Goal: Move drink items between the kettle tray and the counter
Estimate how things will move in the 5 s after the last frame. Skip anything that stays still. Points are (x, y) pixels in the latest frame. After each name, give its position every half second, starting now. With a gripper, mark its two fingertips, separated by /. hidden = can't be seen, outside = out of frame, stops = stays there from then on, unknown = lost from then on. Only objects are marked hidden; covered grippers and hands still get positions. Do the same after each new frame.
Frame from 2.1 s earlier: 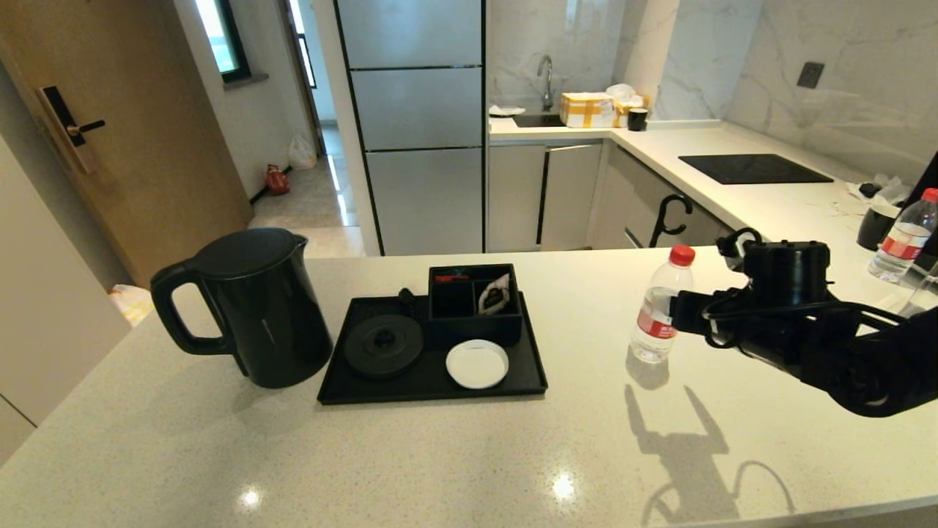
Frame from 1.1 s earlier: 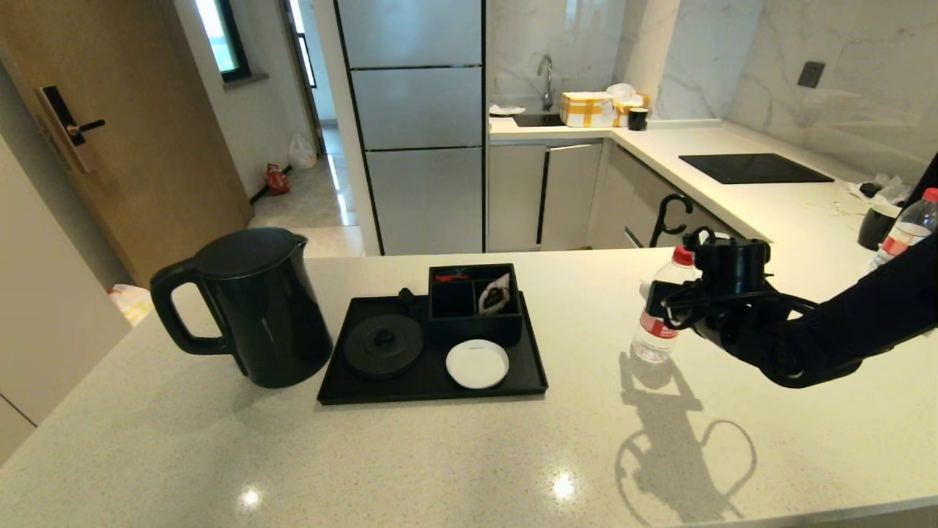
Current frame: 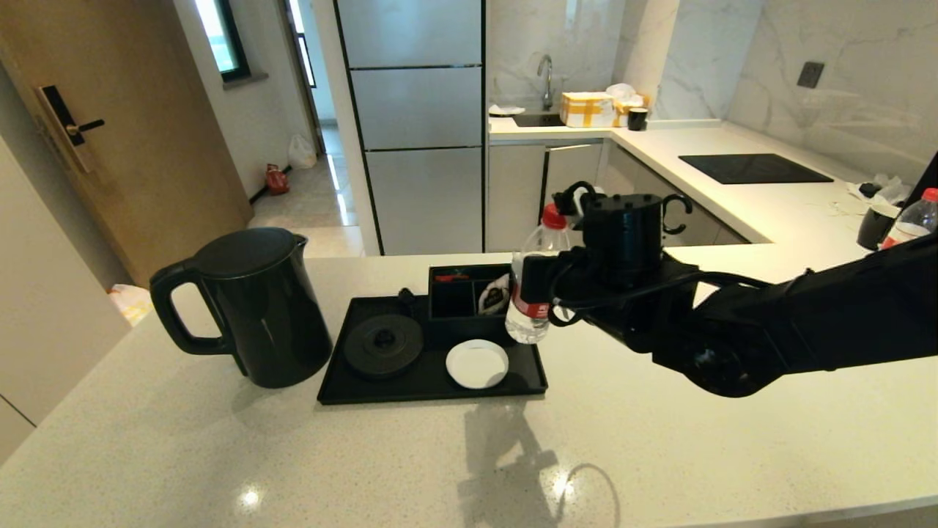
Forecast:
clear water bottle with red cap: (538, 276) (491, 312) (477, 324) stops
robot's right gripper: (517, 264)/(550, 262) (466, 306)/(499, 300) (453, 314)/(484, 307) (450, 318)/(480, 310) (450, 318)/(480, 311) (442, 317)/(489, 307) (443, 316)/(501, 304) (463, 309)/(529, 295) (590, 271)/(641, 263) outside outside

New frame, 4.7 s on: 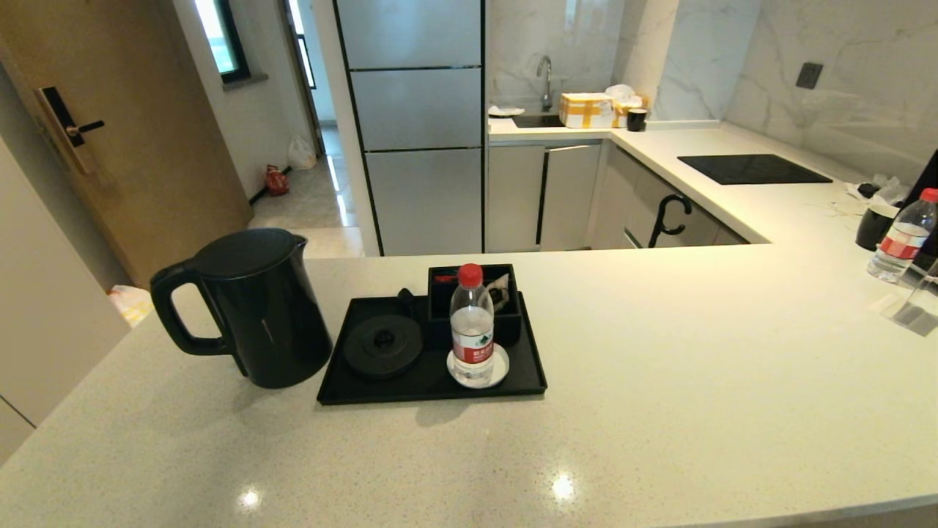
robot's left gripper: outside outside outside outside outside outside outside outside (51, 371)/(55, 370) (78, 363)/(82, 362) (121, 376)/(125, 375)

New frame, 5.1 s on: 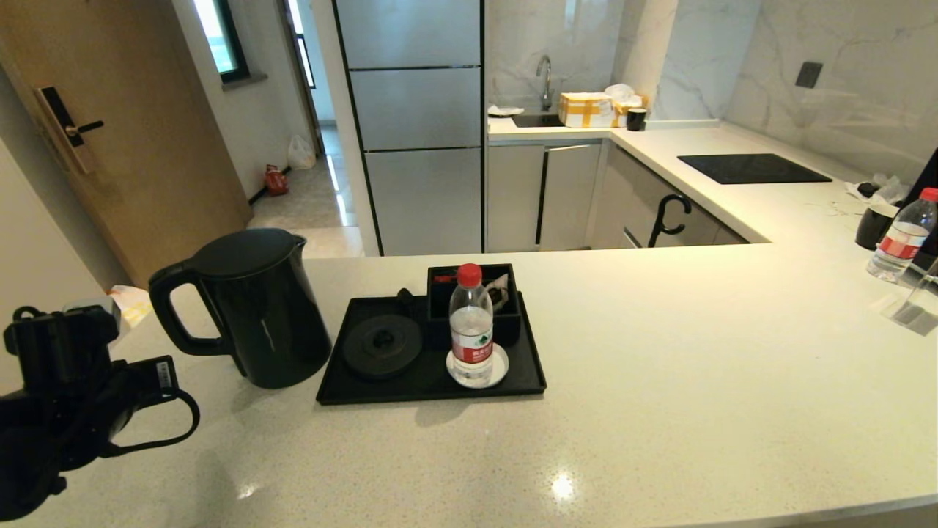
black electric kettle: (254, 307) (254, 307) (254, 307) (254, 307) (254, 304) (254, 304) (254, 304) (254, 304) (252, 298) (249, 289) (247, 280)
robot's left gripper: (130, 375)/(134, 374) (146, 358)/(157, 356) (136, 348)/(194, 339) (129, 345)/(205, 332) (126, 329)/(205, 317) (121, 332)/(201, 319) (127, 327)/(206, 315) (132, 315)/(202, 304) (157, 307)/(181, 303) (159, 293)/(178, 290) (154, 260)/(174, 258)

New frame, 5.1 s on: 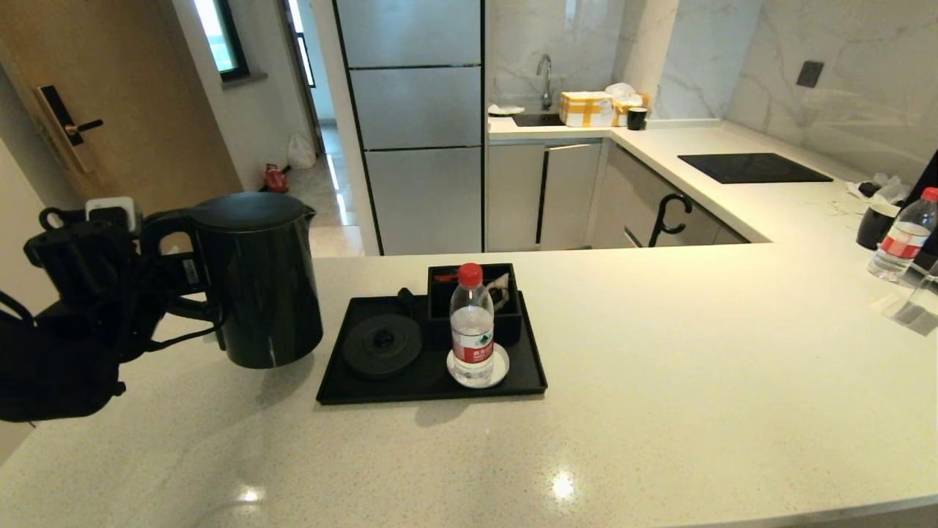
black electric kettle: (246, 279) (299, 268) (340, 283) (347, 283) (362, 287) (363, 287) (361, 292) (362, 292) (359, 285) (358, 283) (358, 292)
robot's left gripper: (153, 258)/(174, 255) (212, 241)/(231, 240) (262, 234)/(280, 234) (276, 245)/(293, 245) (294, 262)/(309, 262) (297, 266)/(311, 267) (288, 270)/(303, 270) (286, 266)/(301, 267) (290, 273)/(305, 273) (287, 273)/(303, 274) (280, 270)/(296, 272)

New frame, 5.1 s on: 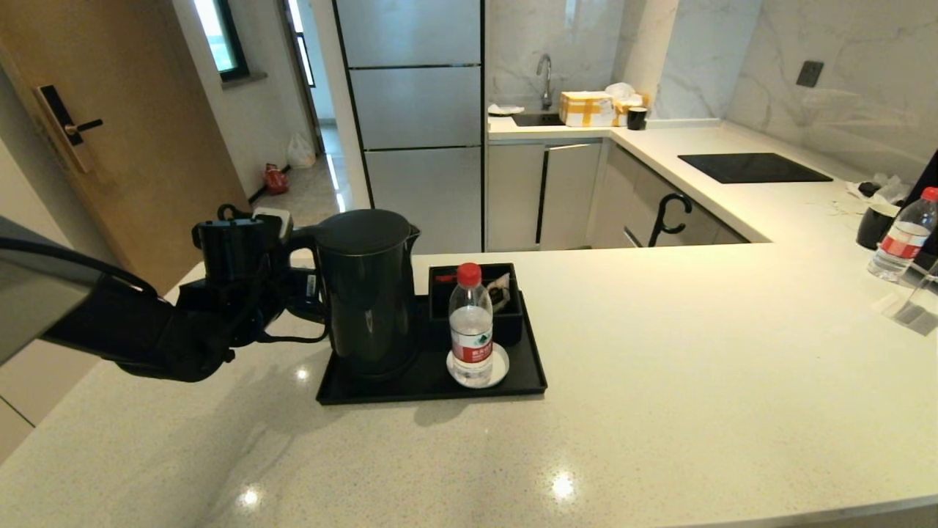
robot's left gripper: (279, 269)/(295, 271) (284, 279)/(299, 280) (286, 285)/(302, 286) (273, 288)/(319, 293) (263, 291)/(321, 295) (253, 293)/(318, 297) (216, 300)/(294, 303) (146, 311)/(217, 313) outside outside outside

